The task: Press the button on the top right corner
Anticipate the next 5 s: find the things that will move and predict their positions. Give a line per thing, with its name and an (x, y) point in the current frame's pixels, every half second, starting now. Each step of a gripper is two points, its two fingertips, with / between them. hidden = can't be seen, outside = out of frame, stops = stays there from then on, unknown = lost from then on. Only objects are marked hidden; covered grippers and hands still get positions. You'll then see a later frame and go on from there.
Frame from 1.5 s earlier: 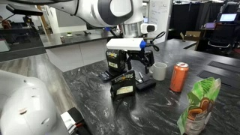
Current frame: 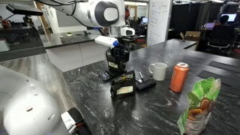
gripper: (124, 67)/(117, 64) (119, 69)/(117, 68) (116, 69)/(116, 69) (114, 71)/(114, 71) (112, 73)/(112, 73) (113, 73)/(113, 73) (110, 76)/(110, 76) stops

